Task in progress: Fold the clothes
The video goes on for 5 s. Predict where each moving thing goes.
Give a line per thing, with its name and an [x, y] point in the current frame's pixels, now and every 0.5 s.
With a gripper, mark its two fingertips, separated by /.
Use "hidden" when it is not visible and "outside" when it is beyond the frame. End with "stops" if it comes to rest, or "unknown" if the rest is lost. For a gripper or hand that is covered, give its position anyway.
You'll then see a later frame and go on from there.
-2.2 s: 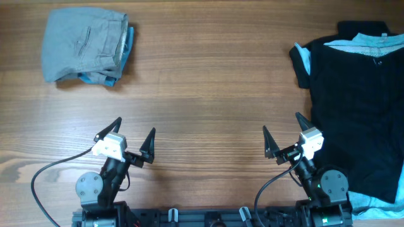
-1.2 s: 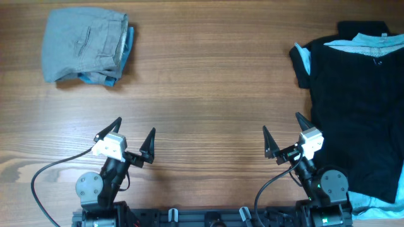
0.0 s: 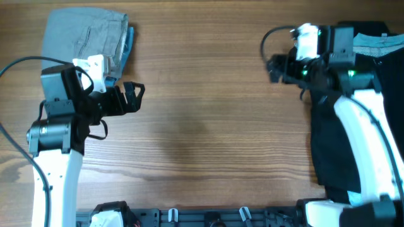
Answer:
black shorts: [361, 115] [361, 115] [361, 115] [361, 115] [361, 115] [362, 115] [302, 95] [249, 132] [252, 132] [224, 125] [174, 113]
robot's left gripper: [113, 90]/[143, 88] [115, 91]/[144, 88] [115, 92]/[144, 90] [118, 94]/[146, 91] [118, 95]/[146, 91] [118, 95]/[146, 91] [84, 82]/[119, 76] [94, 78]/[129, 74] [194, 85]/[213, 96] [200, 105]/[200, 105] [109, 112]/[109, 112]
robot's right gripper: [271, 65]/[299, 66] [305, 79]/[324, 87] [305, 84]/[325, 87] [310, 87]/[323, 89] [308, 81]/[318, 82] [329, 74]/[329, 75] [254, 53]/[256, 53] [217, 57]/[248, 46] [262, 45]/[295, 47] [263, 45]/[295, 47] [263, 51]/[296, 52]

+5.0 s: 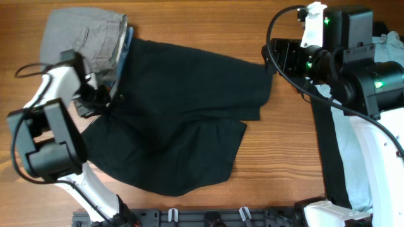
black shorts: [174, 113] [172, 115] [180, 113] [183, 112] [183, 112] [194, 108] [205, 105] [209, 103] [216, 101] stops
robot's left gripper: [109, 112]/[109, 112] [107, 107]/[111, 105] [108, 100]/[112, 98] [112, 91]/[136, 79] [126, 84]/[147, 78] [135, 85]/[158, 83] [141, 85]/[154, 84] [148, 102]/[160, 100] [146, 102]/[158, 100] [163, 99]/[163, 99] [159, 99]/[166, 98]
robot's right gripper: [263, 51]/[296, 52] [253, 74]/[268, 76] [258, 56]/[259, 56] [276, 15]/[288, 18] [265, 97]/[282, 104] [287, 81]/[289, 82] [272, 108]/[285, 115] [299, 81]/[302, 82] [286, 93]/[304, 101] stops

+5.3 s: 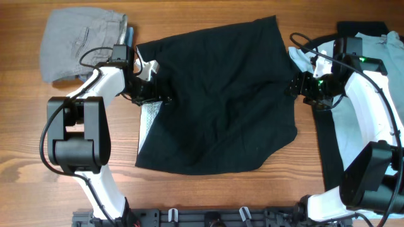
black shorts: [216, 101] [210, 100] [197, 102] [194, 100] [194, 100] [196, 101] [199, 103] [203, 104] [203, 105] [210, 99] [210, 99]
robot's left gripper: [167, 98]/[167, 98] [135, 88]/[135, 88] [123, 93]/[133, 90] [138, 92]/[145, 91] [139, 94]/[147, 92] [139, 95]/[147, 93] [138, 96]/[147, 94] [138, 96]/[148, 94] [143, 95]/[144, 94] [152, 95]/[164, 94] [151, 100]/[164, 98]
robot's right gripper: [285, 92]/[303, 100] [285, 92]/[303, 100] [272, 129]/[290, 139] [251, 88]/[262, 94] [267, 132]/[287, 142] [246, 73]/[250, 77] [251, 106]/[257, 109] [261, 122]/[281, 133] [276, 128]/[277, 128] [267, 82]/[267, 82] [286, 114]/[299, 122]

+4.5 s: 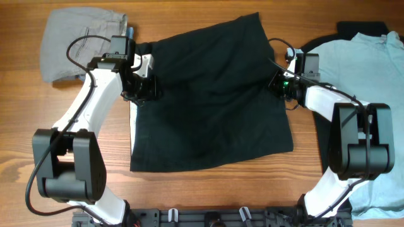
black shorts: [210, 99] [210, 99] [208, 99] [209, 98] [210, 97] [210, 98] [206, 99] [210, 89] [206, 89] [198, 95] [189, 101]
robot's left gripper: [152, 95]/[164, 94] [151, 100]/[164, 98] [124, 116]/[137, 111] [112, 145]/[128, 132] [141, 178]/[150, 162] [138, 161]/[138, 161] [119, 150]/[119, 150] [114, 111]/[115, 111] [108, 111]/[120, 100] [137, 133]/[151, 126] [117, 148]/[128, 140]
robot's right gripper: [267, 82]/[267, 82] [286, 114]/[299, 122] [278, 141]/[289, 151] [288, 128]/[289, 129] [288, 128]/[289, 130] [296, 124]/[297, 124] [317, 99]/[318, 100] [279, 41]/[279, 41] [266, 33]/[283, 40] [279, 83]/[298, 92] [263, 108]/[275, 112]

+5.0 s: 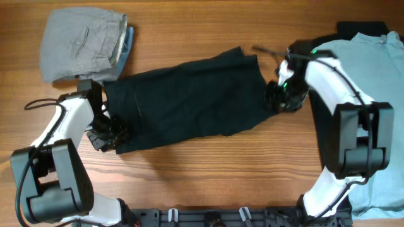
black shorts: [189, 101] [207, 108] [207, 108] [207, 108] [207, 108] [209, 110] [210, 111] [210, 111] [210, 111] [212, 111] [219, 113]
robot's left gripper: [117, 148]/[128, 140] [110, 96]/[128, 85] [124, 85]/[139, 79] [133, 91]/[142, 87] [124, 83]/[139, 80] [134, 88]/[134, 88] [128, 83]/[128, 83] [128, 85]/[128, 85] [128, 85]/[128, 85] [129, 86]/[129, 86] [125, 135]/[126, 134]
robot's right gripper: [263, 108]/[275, 112] [280, 100]/[301, 111] [275, 74]/[294, 84] [281, 65]/[301, 73] [280, 72]/[299, 81] [281, 66]/[301, 74] [259, 70]/[273, 70] [268, 59]/[282, 61] [267, 62]/[279, 69] [267, 65]/[268, 65] [295, 67]/[295, 67]

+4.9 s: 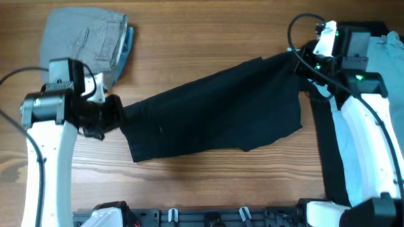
black shorts: [221, 110] [213, 123] [222, 119] [224, 118] [215, 86] [207, 60] [208, 72] [220, 89] [228, 90] stops
robot's left gripper: [125, 119]/[125, 119] [124, 165]/[124, 165] [123, 132]/[124, 132] [145, 164]/[145, 164] [132, 107]/[132, 107] outside [115, 85]/[115, 85] [142, 142]/[142, 142] [183, 120]/[203, 119] [190, 119]/[204, 121] [187, 119]/[198, 122]
robot's right gripper: [292, 58]/[293, 58] [307, 108]/[308, 108] [304, 56]/[304, 56] [303, 67]/[304, 67] [307, 31]/[307, 31] outside [306, 28]/[307, 28] [326, 40]/[328, 40] [310, 37]/[311, 38] stops

